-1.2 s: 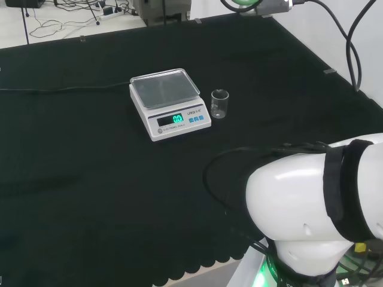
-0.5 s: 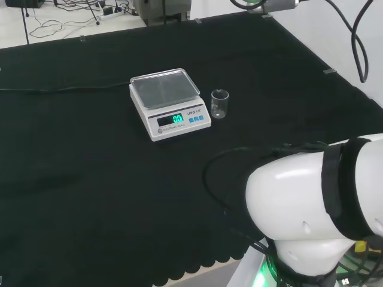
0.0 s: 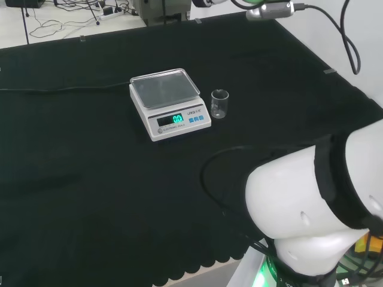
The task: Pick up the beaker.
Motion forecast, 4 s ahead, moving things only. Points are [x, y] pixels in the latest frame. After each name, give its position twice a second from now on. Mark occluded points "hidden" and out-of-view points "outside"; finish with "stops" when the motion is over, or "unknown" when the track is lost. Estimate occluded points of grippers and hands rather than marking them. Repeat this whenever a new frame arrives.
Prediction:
robot's hand: outside [207, 12] [206, 35] [207, 55] [207, 69] [210, 81] [212, 88] [212, 96] [215, 98]

